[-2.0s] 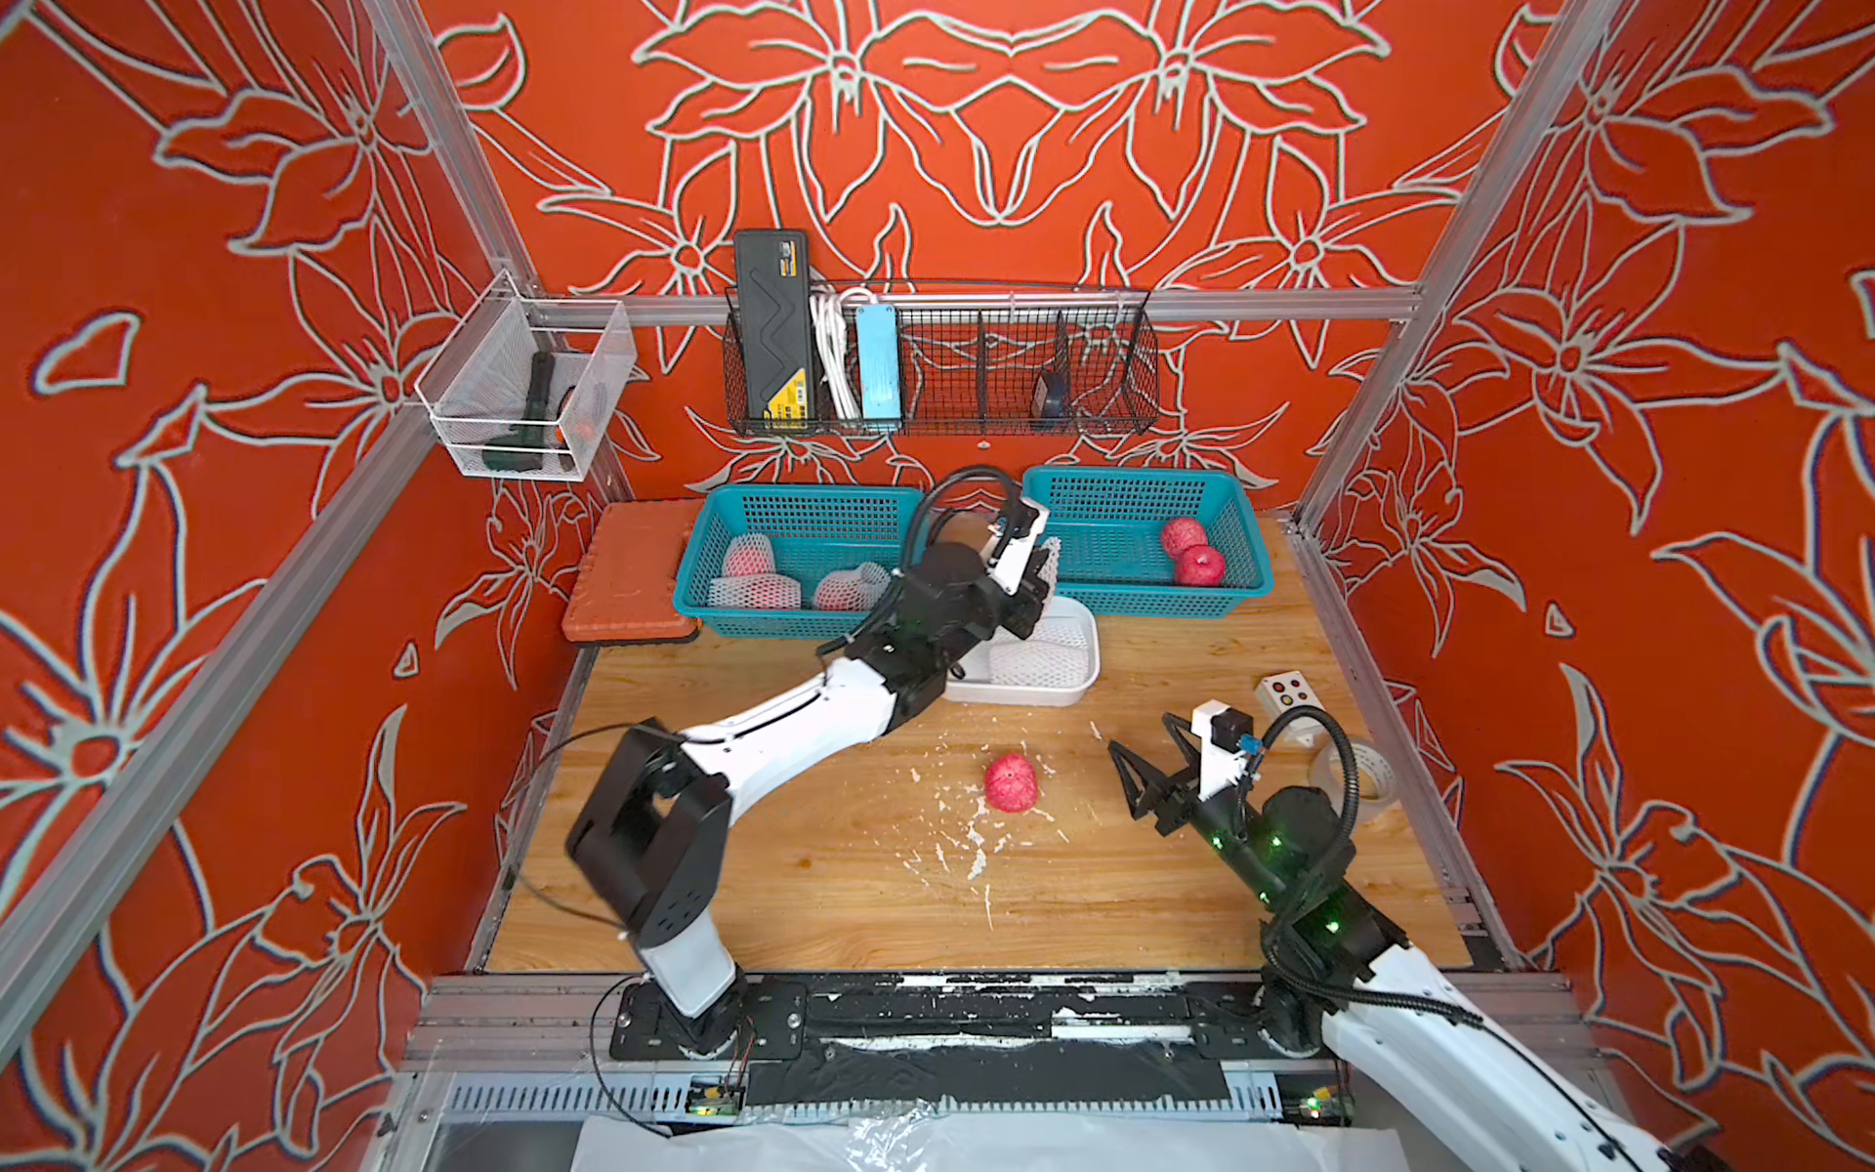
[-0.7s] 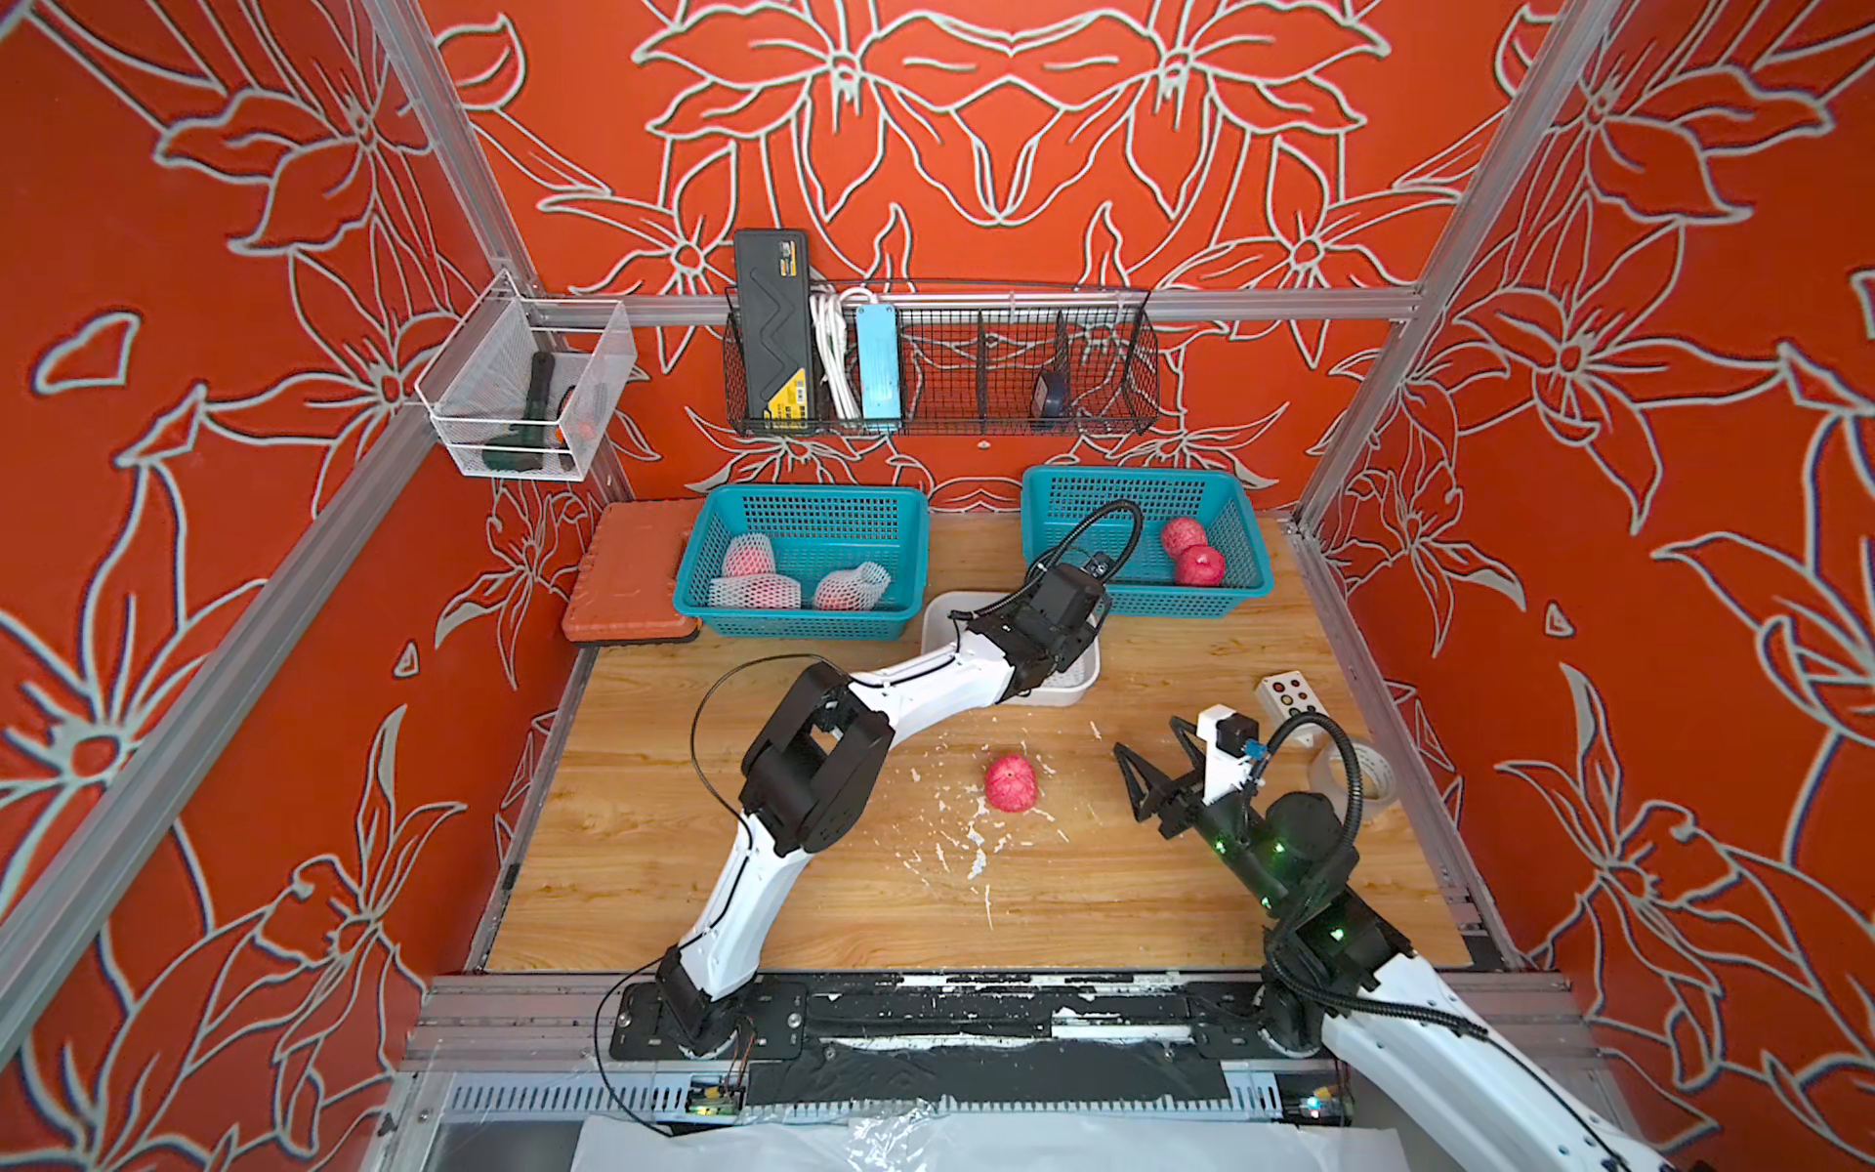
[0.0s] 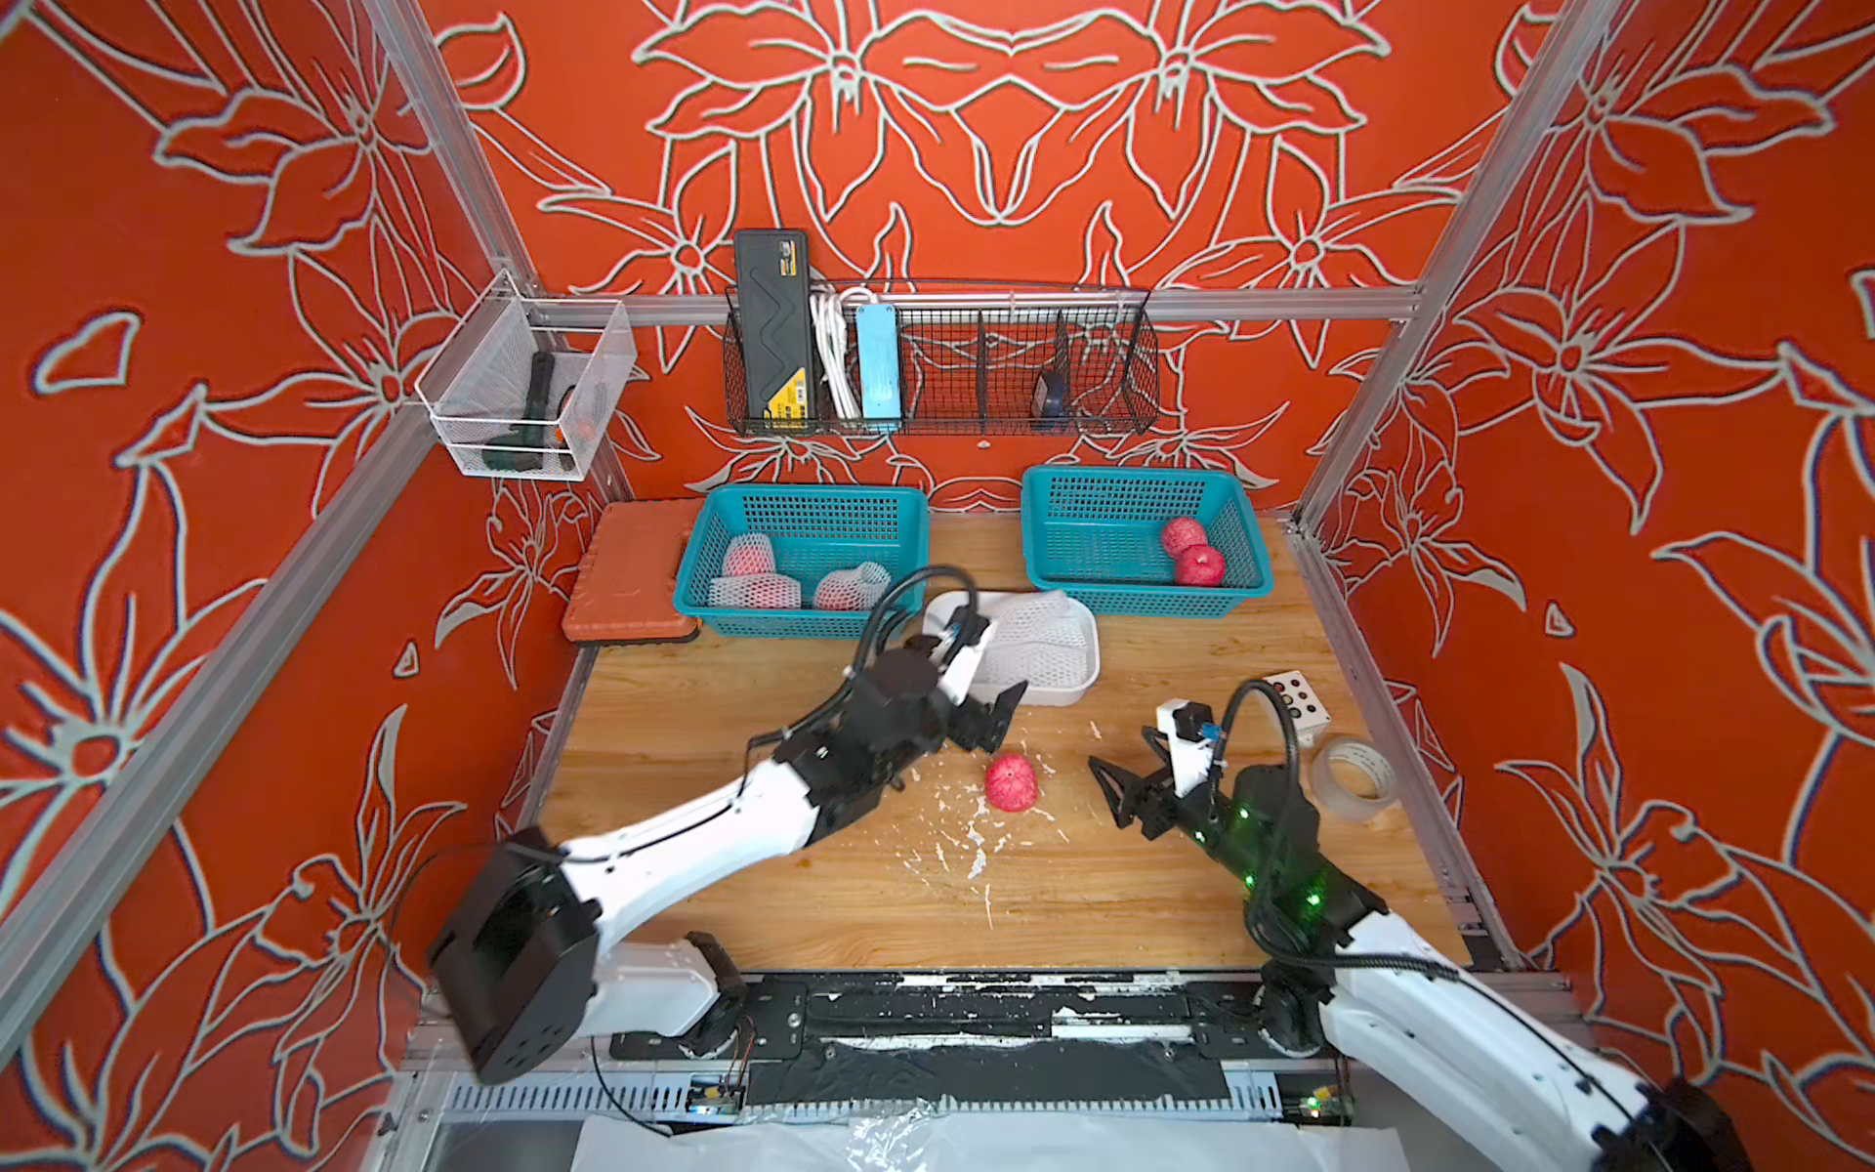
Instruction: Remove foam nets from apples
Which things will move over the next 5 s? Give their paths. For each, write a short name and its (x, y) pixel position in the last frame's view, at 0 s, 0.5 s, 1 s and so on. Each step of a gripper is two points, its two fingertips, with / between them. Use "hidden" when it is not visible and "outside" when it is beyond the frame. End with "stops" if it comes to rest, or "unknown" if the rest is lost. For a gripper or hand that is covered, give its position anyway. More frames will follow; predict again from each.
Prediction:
pinkish-red apple: (1011, 782) (1011, 782) (1017, 720) (1024, 654) (1122, 559) hidden hidden (1128, 560) (1125, 552) (1110, 545) (1105, 548)
left gripper: (987, 674)/(1028, 683) (913, 822)/(957, 809) (934, 805)/(979, 793) (962, 775)/(1009, 766) (1014, 703)/(1056, 697) (1029, 672)/(1066, 674) (987, 666)/(1023, 664) (927, 656)/(962, 646) (896, 633)/(929, 619) (876, 589)/(902, 580) (880, 532)/(900, 551)
right gripper: (1087, 759)/(1143, 727) (1010, 792)/(1052, 754) (1006, 732)/(1046, 699) (1007, 665)/(1046, 637) (1101, 566)/(1133, 542) (1148, 529)/(1174, 507) (1141, 513)/(1168, 494) (1145, 487)/(1171, 469) (1142, 484)/(1175, 472) (1063, 633)/(1116, 618) (1034, 731)/(1087, 720)

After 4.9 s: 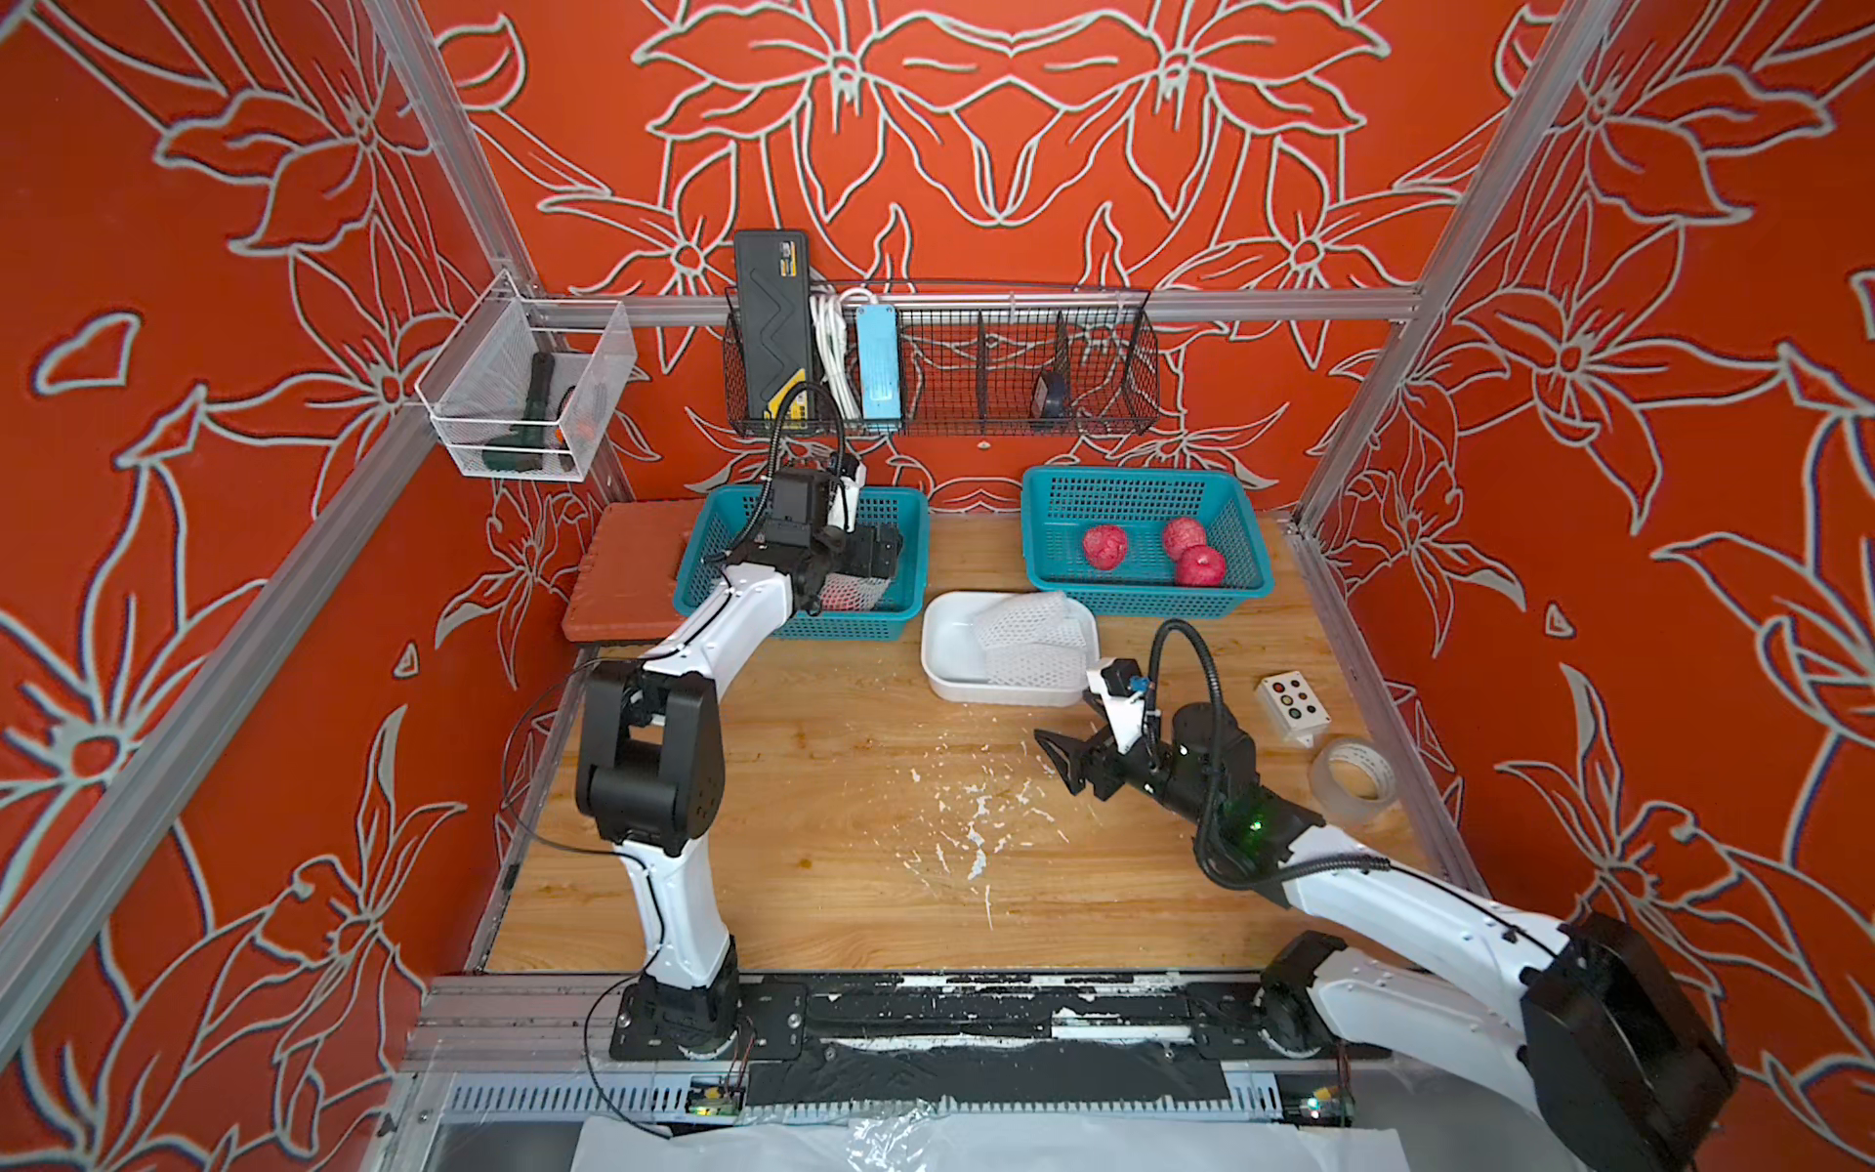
bright red apple: (841, 595) (841, 595) hidden hidden hidden hidden (850, 569) (886, 601) (946, 710) (989, 790) (1000, 808)
white foam net: (850, 589) (850, 589) (850, 589) (850, 589) (850, 589) (851, 582) (856, 566) (891, 598) (949, 708) (992, 789) (1003, 805)
left gripper: (882, 530)/(902, 548) (870, 542)/(888, 571) (858, 563)/(876, 601) (856, 567)/(874, 603) (851, 571)/(868, 604) (848, 564)/(865, 596) (846, 549)/(864, 581) (881, 584)/(906, 614) (938, 697)/(974, 724) (979, 766)/(1012, 795) (993, 763)/(1023, 785)

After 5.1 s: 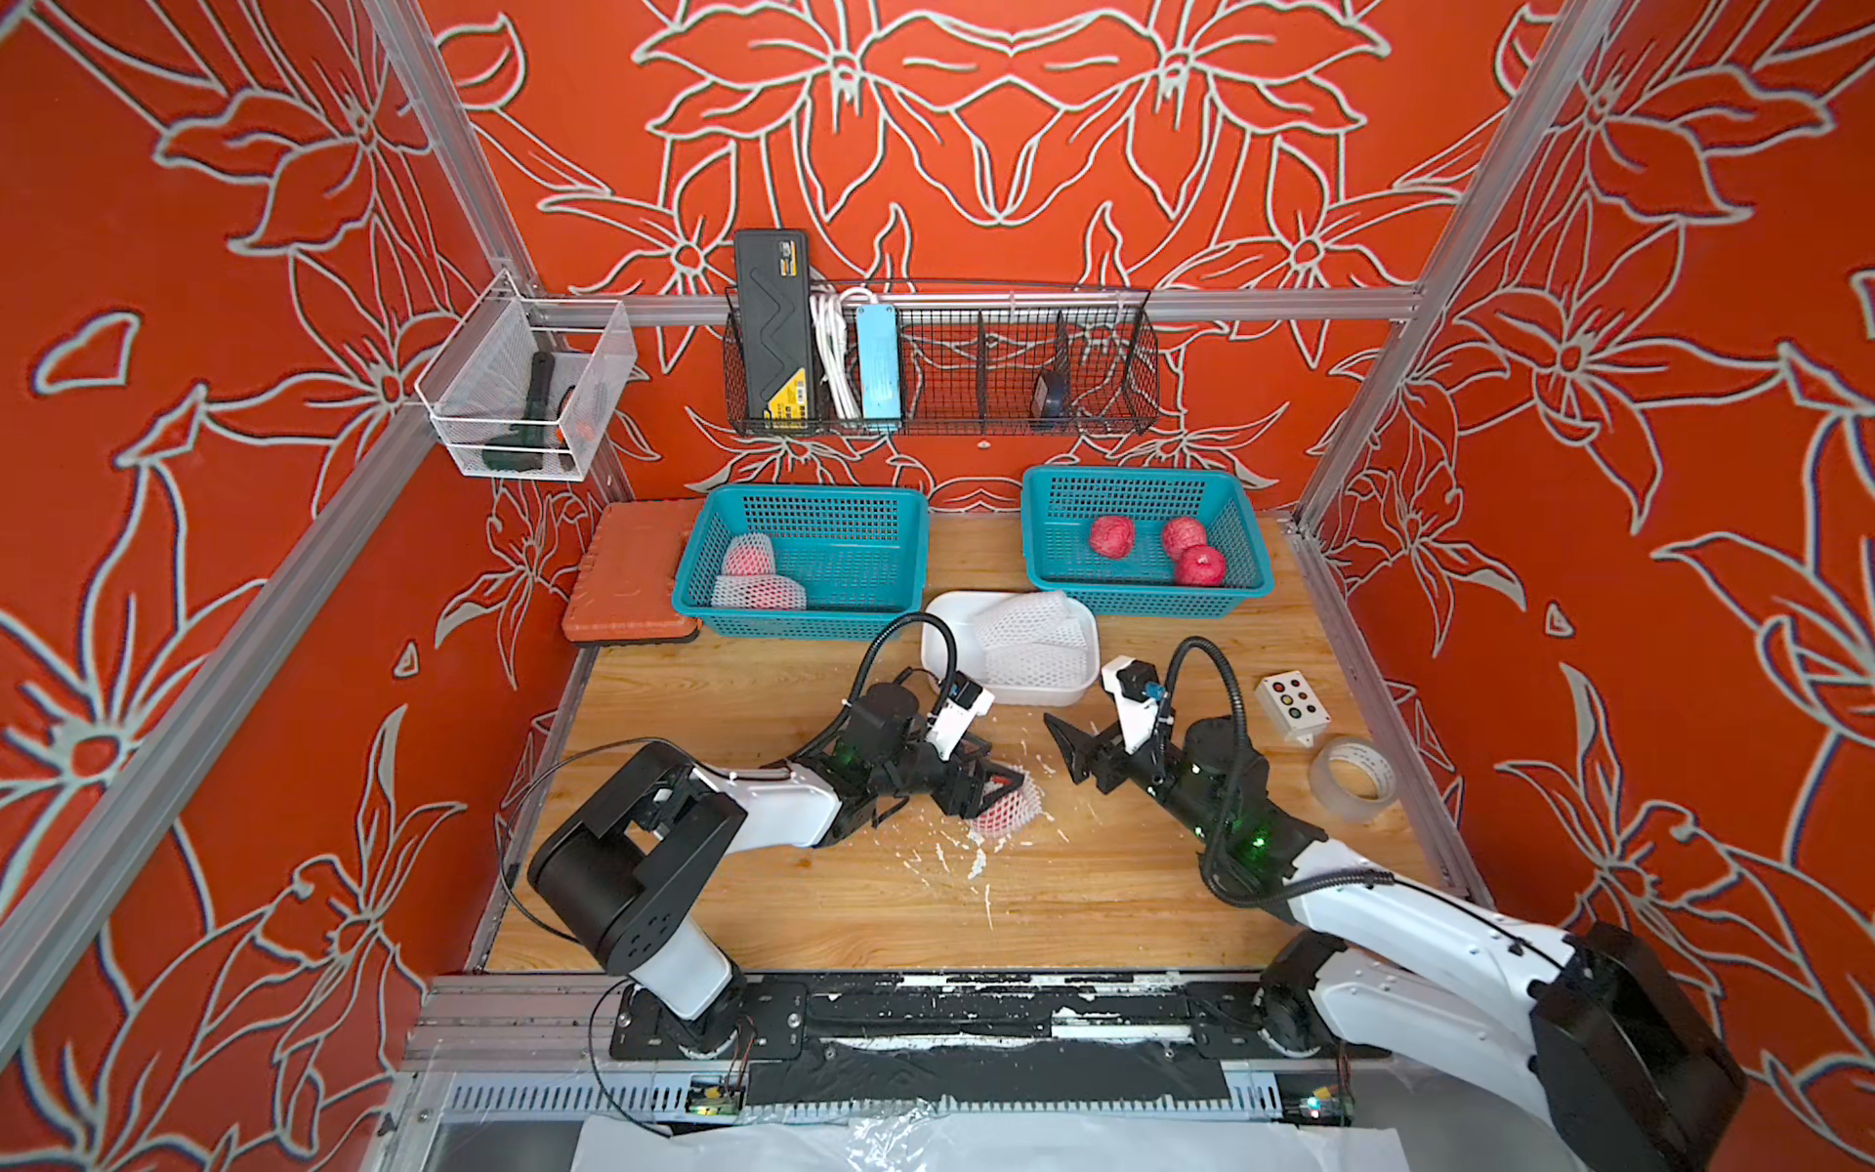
bright red apple: (1002, 812) (987, 791) (987, 794) (988, 793) (994, 776) (986, 752) (980, 759) (983, 749) (979, 757) stops
white foam net: (1005, 809) (993, 782) (993, 785) (994, 785) (997, 770) (988, 745) (979, 747) (982, 719) (987, 649) (992, 605) (996, 602)
left gripper: (996, 762)/(1025, 782) (981, 747)/(1008, 762) (981, 747)/(1007, 761) (969, 736)/(999, 747) (922, 716)/(957, 708) (893, 730)/(931, 719) (891, 734)/(929, 725) (894, 736)/(932, 727) (898, 727)/(934, 716) (911, 708)/(944, 699) (940, 674)/(967, 674)
right gripper: (1043, 715)/(1096, 712) (1025, 762)/(1075, 747) (988, 795)/(1028, 770) (994, 772)/(1022, 761) (1001, 752)/(1015, 743) (994, 725)/(1005, 716) (984, 726)/(996, 717) (986, 699)/(998, 690) (994, 632)/(1006, 625) (1001, 592)/(1013, 586) (1006, 592)/(1018, 585)

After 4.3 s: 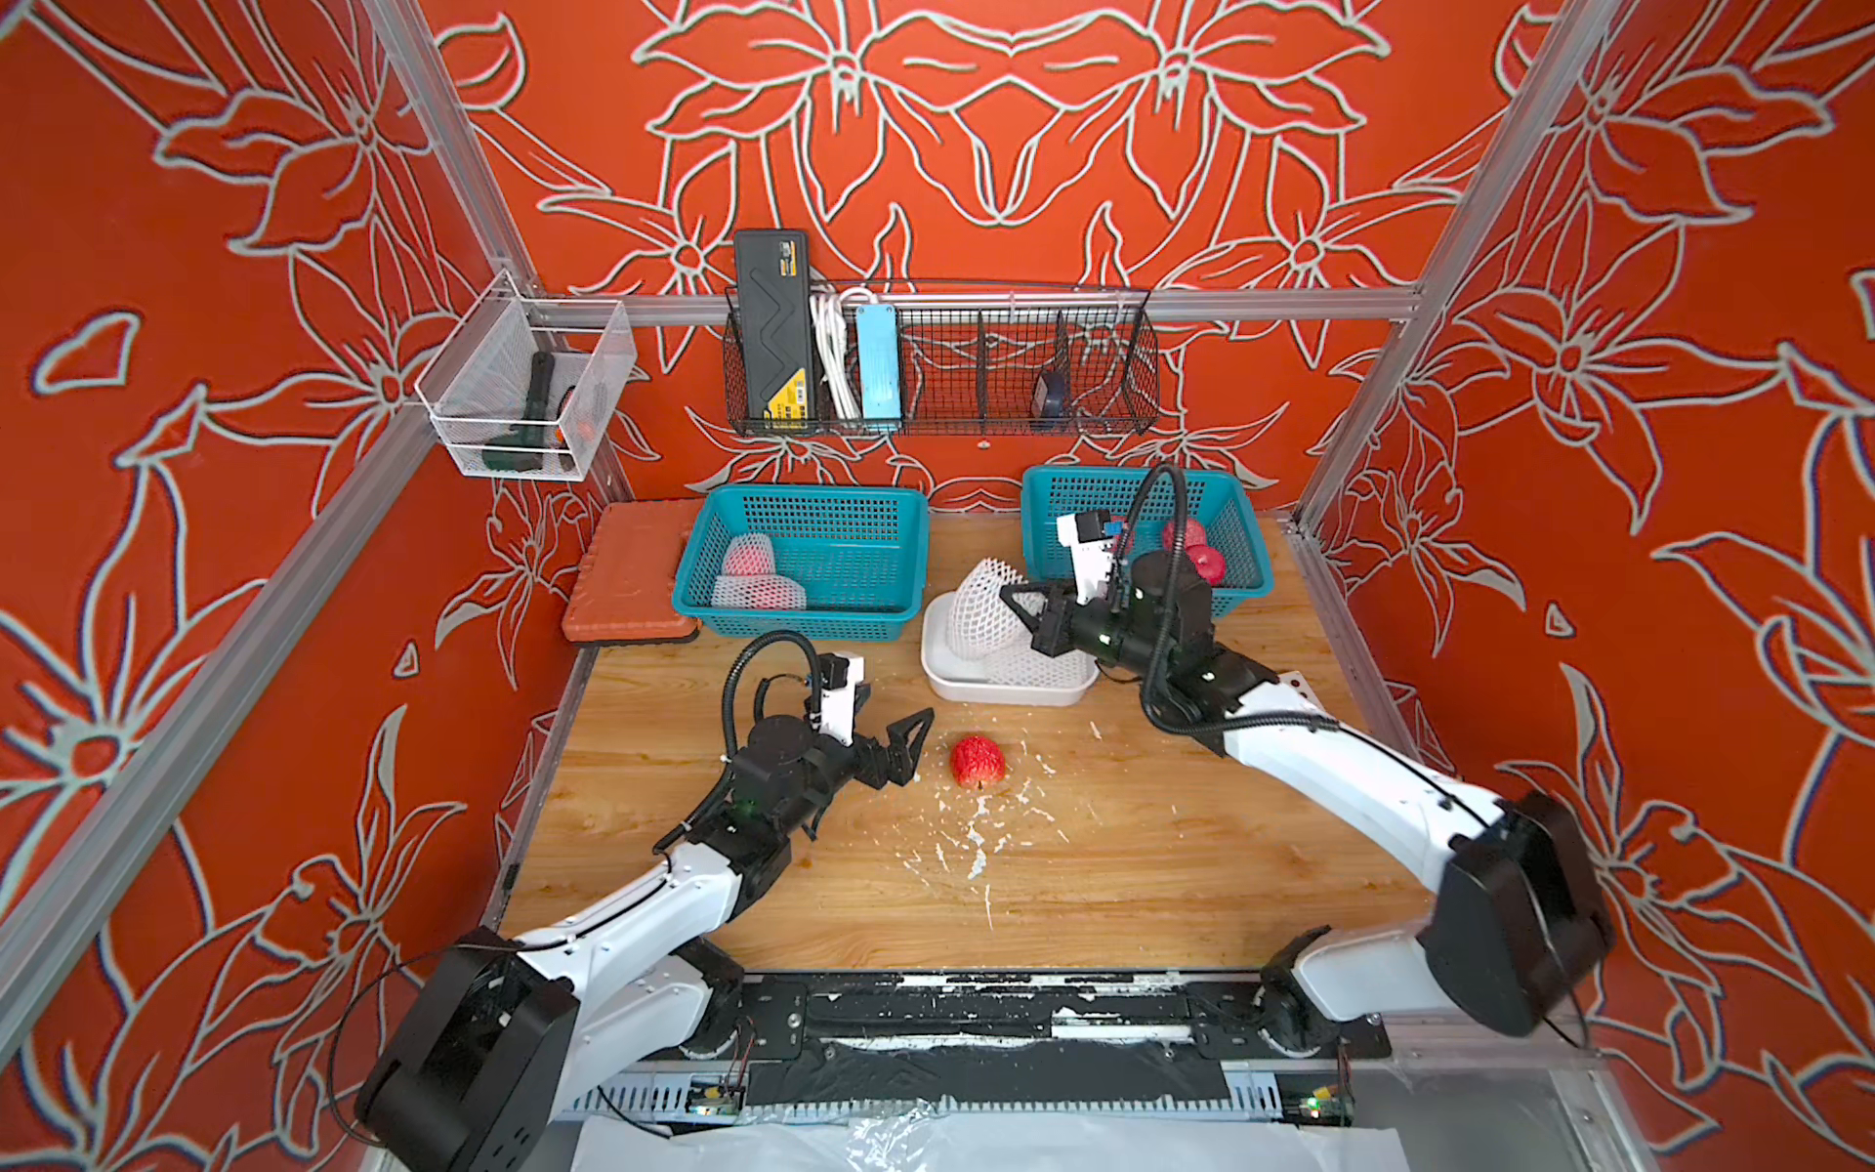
white foam net: (990, 607) (994, 604) (998, 601) (1002, 598) (1009, 593) (999, 599) (965, 593) (955, 601) (949, 612) stops
left gripper: (899, 721)/(934, 709) (929, 688)/(958, 684) (958, 654)/(981, 658) (987, 621)/(1005, 633) (985, 621)/(1003, 630) (963, 624)/(981, 632) (957, 605)/(975, 614) (964, 580)/(987, 592) (938, 615)/(973, 604) (888, 773)/(932, 770) (890, 811)/(934, 811)
right gripper: (999, 592)/(1011, 586) (1004, 592)/(1016, 585) (1009, 592)/(1021, 584) (1014, 592)/(1025, 583) (1023, 585)/(1035, 576) (1039, 588)/(1054, 579) (1037, 621)/(1065, 607) (1081, 633)/(1116, 624) (1028, 688)/(1072, 665) (973, 776)/(1005, 747) (947, 773)/(979, 741)

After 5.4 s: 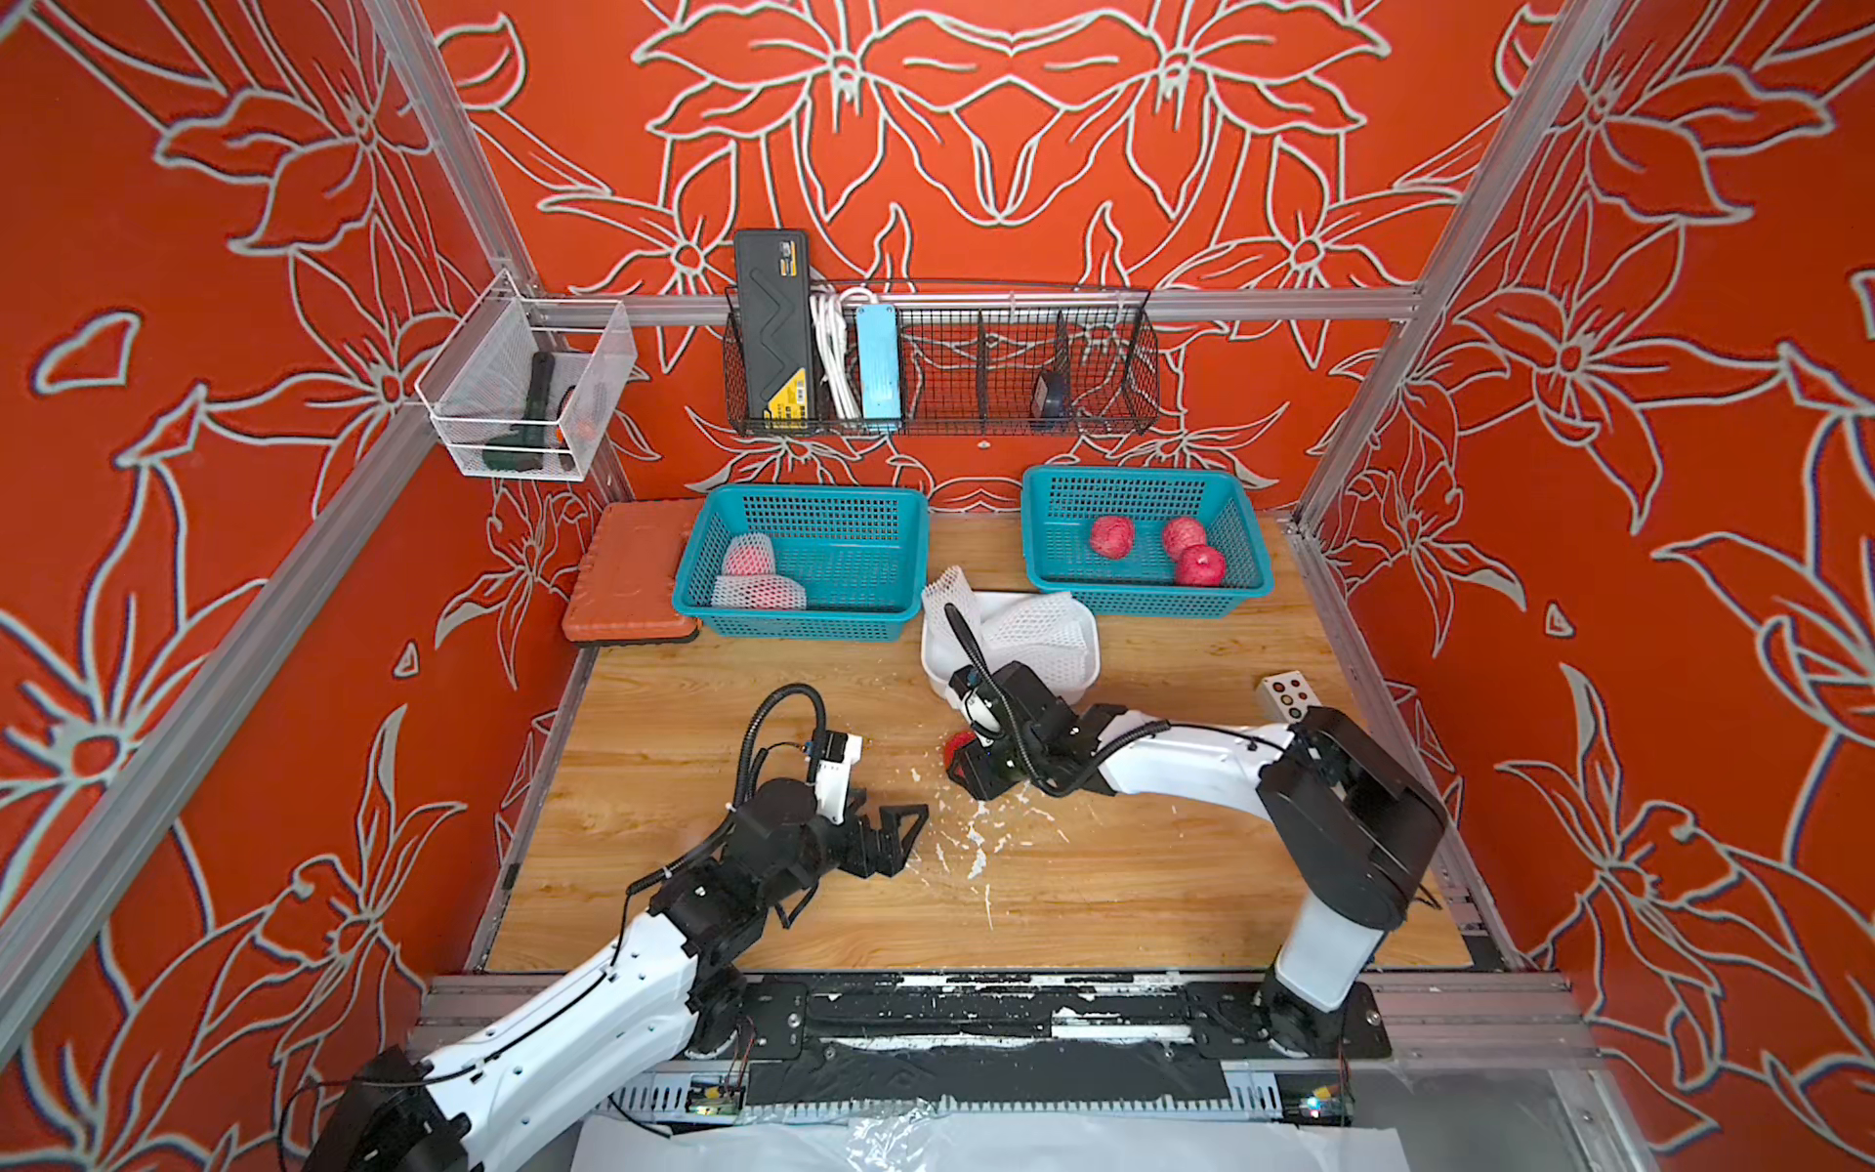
bright red apple: (967, 756) (1053, 671) (1140, 585) (1179, 540) (1162, 544) (1147, 559) stops
left gripper: (888, 806)/(932, 806) (945, 754)/(990, 751) (1002, 702)/(1049, 697) (1013, 682)/(1057, 675) (946, 658)/(986, 648) (892, 646)/(931, 634) (861, 580)/(891, 571) (809, 536)/(838, 530) (790, 524)/(822, 523) (770, 513)/(806, 516) (762, 526)/(798, 532)
right gripper: (952, 771)/(981, 738) (1033, 683)/(1068, 657) (1115, 595)/(1155, 576) (1154, 544)/(1189, 526) (1140, 546)/(1172, 528) (1124, 554)/(1163, 536) (1148, 486)/(1181, 466) (1128, 548)/(1172, 539) (1086, 633)/(1137, 614) (1043, 718)/(1102, 689) (1043, 718)/(1102, 689)

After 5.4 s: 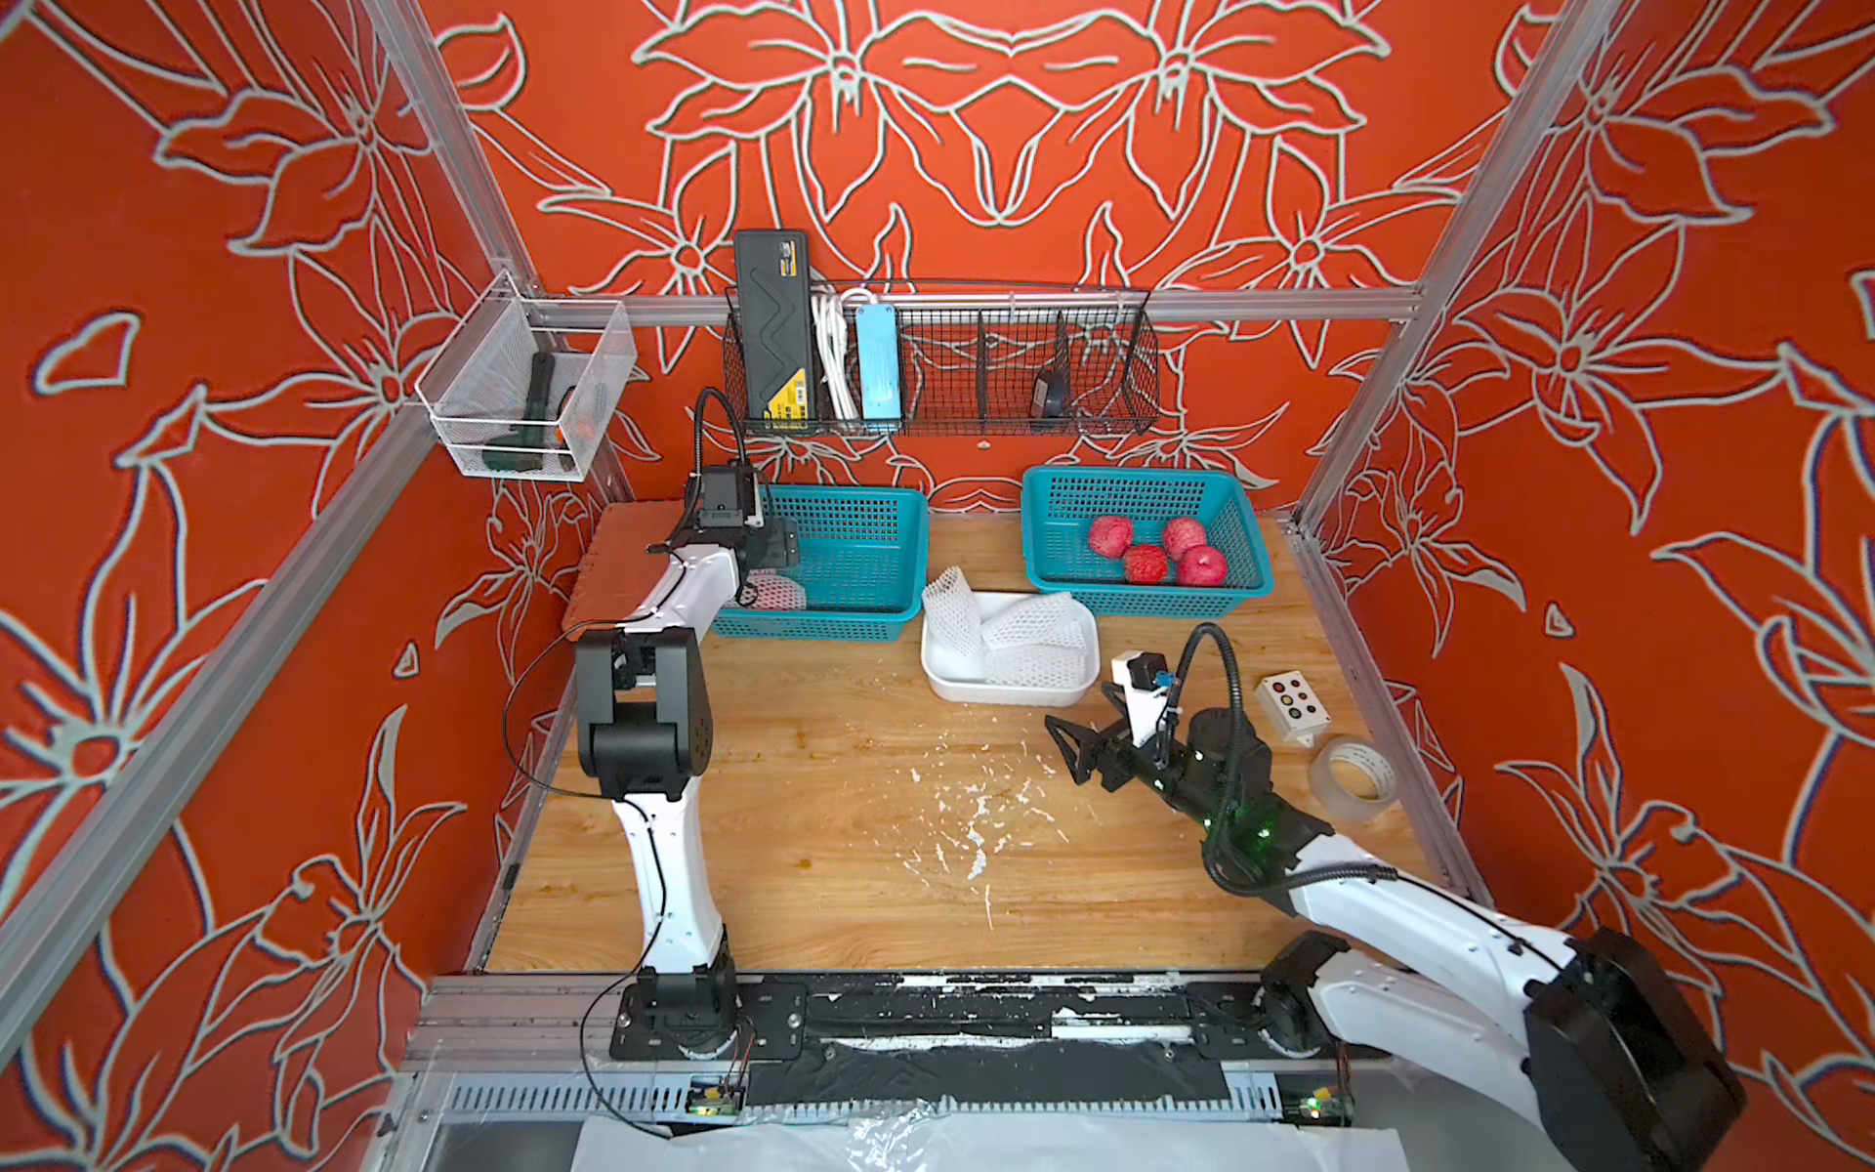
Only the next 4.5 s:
apple in foam net: (750, 560) (750, 560) (750, 560) hidden hidden hidden hidden (751, 564) (754, 531) (809, 516)
left gripper: (756, 536)/(791, 545) (752, 524)/(787, 533) (748, 539)/(783, 547) (741, 549)/(777, 555) (742, 555)/(780, 561) (744, 560)/(782, 565) (743, 557)/(781, 562) (737, 543)/(775, 543) (741, 519)/(782, 517) (791, 519)/(844, 510)

